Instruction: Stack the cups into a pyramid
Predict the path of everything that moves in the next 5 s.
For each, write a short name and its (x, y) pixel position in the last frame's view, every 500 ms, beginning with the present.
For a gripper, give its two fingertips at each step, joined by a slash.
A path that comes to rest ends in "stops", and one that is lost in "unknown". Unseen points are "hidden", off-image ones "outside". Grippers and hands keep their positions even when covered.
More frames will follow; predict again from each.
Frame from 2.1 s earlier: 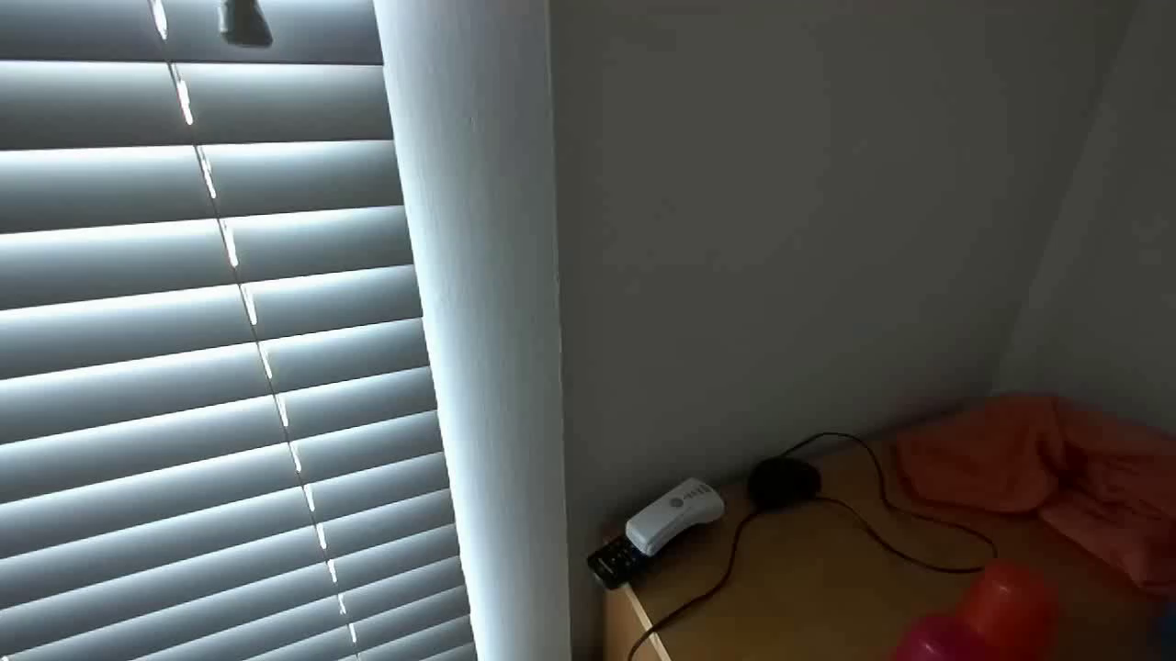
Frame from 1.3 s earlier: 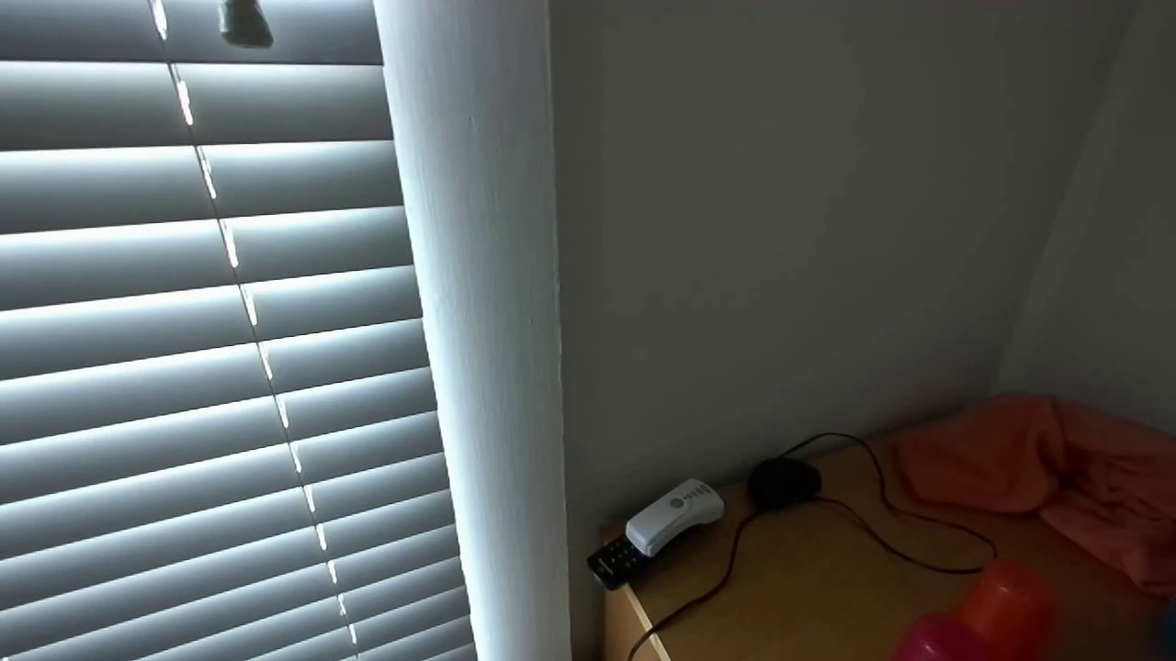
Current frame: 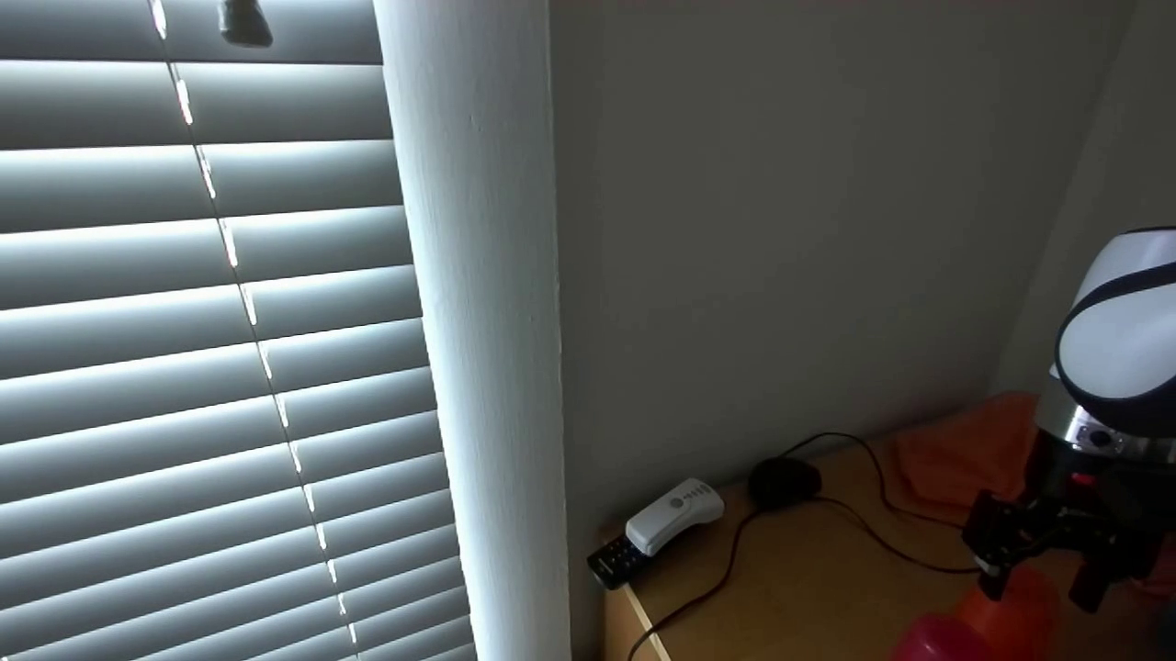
orange plastic cup: (1005, 615) (1006, 615) (1025, 615) (1031, 614) (1036, 614) stops
black robot gripper: (989, 593)/(1082, 606) (985, 599)/(1072, 611) (1012, 600)/(1086, 608) (1014, 587)/(1102, 599) (1015, 574)/(1117, 591) (1011, 571)/(1126, 592) (987, 612)/(1104, 634) (963, 642)/(1073, 657) (950, 652)/(1042, 657) (948, 652)/(1016, 648) (942, 655)/(1006, 644)

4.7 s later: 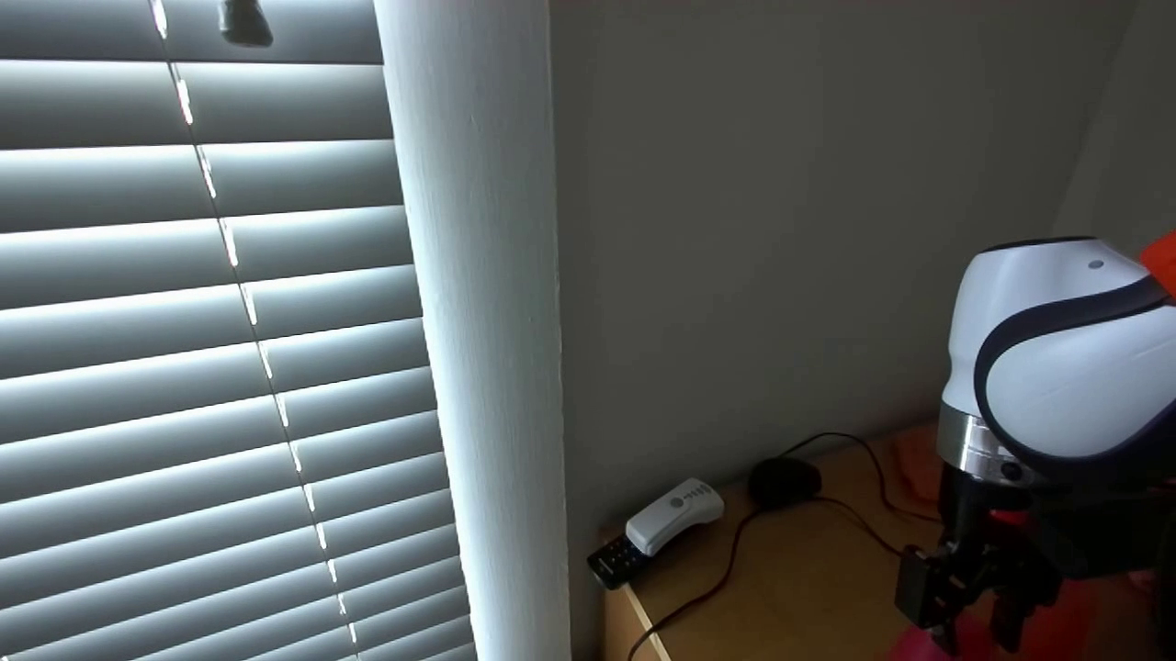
pink plastic cup: (939, 650) (942, 649) (956, 644) (972, 639) (976, 638) (980, 637) (986, 635) stops
black robot gripper: (946, 652)/(1003, 644) (938, 659)/(1009, 644) (952, 655)/(1021, 637) (969, 647)/(1035, 628) (969, 644)/(1047, 621) (972, 641)/(1058, 614) (983, 641)/(1068, 610) (993, 641)/(1078, 606) (998, 628)/(1084, 593) (1034, 592)/(1138, 571) (1074, 572)/(1173, 564)

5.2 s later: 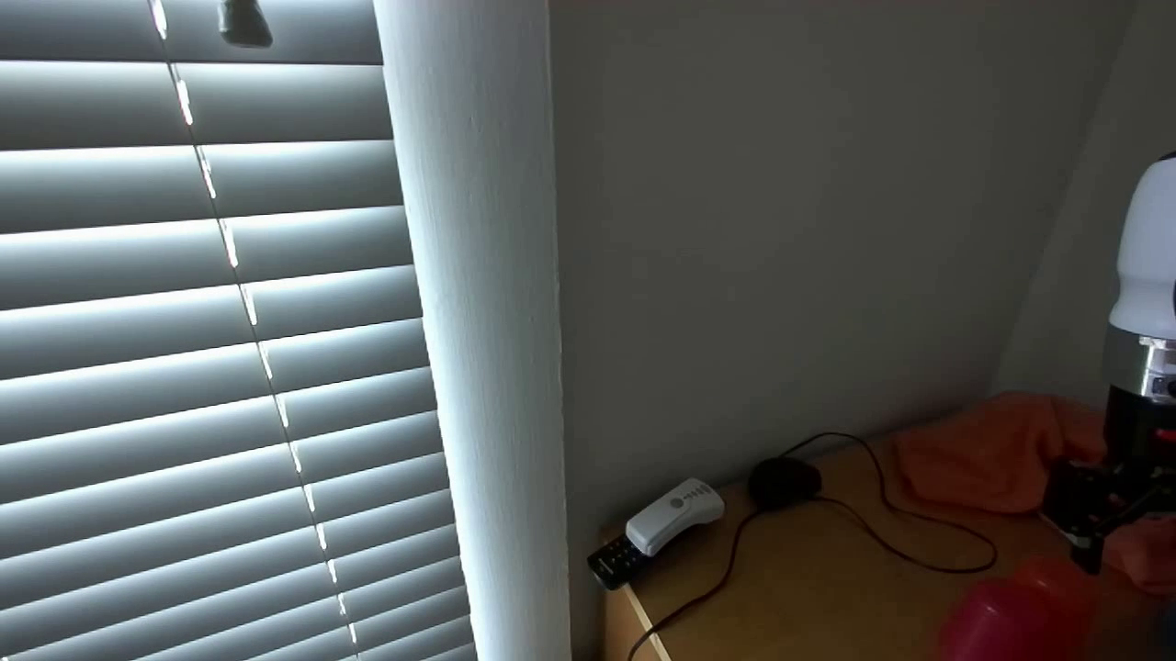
blue plastic cup: (1169, 637) (1169, 637) (1169, 637) (1169, 637) (1169, 637) (1169, 630) (1167, 594) (1165, 545) (1165, 544) (1149, 522) (1098, 534)
black robot gripper: (1086, 569)/(1174, 564) (1154, 558)/(1174, 557) (1174, 582)/(1174, 582) (1174, 579)/(1174, 579) (1174, 582)/(1174, 578) (1174, 585)/(1174, 576) (1174, 555)/(1174, 544) (1172, 515)/(1174, 503) (1171, 517)/(1174, 506) (1149, 497)/(1174, 485) (1096, 513)/(1138, 495)

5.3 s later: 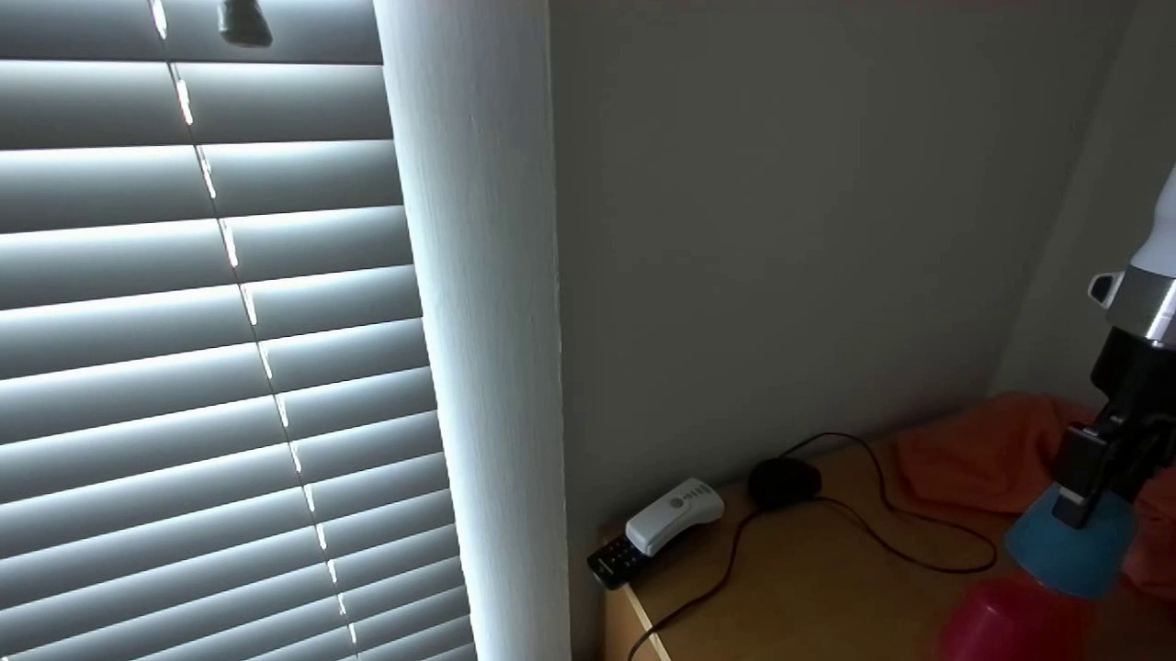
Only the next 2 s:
blue plastic cup: (1071, 540) (1059, 552) (1050, 555) stops
black robot gripper: (1068, 521)/(1119, 499) (1055, 535)/(1103, 510) (1045, 539)/(1091, 513) (1047, 518)/(1097, 490) (1056, 484)/(1113, 454)

